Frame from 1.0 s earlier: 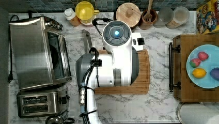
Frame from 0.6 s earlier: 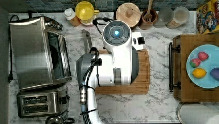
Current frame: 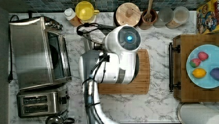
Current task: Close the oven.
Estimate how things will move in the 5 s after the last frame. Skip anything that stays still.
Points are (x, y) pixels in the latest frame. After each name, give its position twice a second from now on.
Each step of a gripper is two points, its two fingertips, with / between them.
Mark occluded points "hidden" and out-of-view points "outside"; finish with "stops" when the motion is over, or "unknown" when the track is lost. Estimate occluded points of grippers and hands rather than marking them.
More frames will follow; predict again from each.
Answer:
gripper: (106, 48)/(103, 48) (99, 52)/(97, 52) (103, 54)/(100, 54) (100, 46)/(98, 46) (101, 45)/(99, 45) (99, 52)/(97, 52) (95, 51)/(93, 51) (94, 50)/(92, 50) (94, 51)/(92, 51) (91, 51)/(89, 51) (81, 48)/(79, 49)

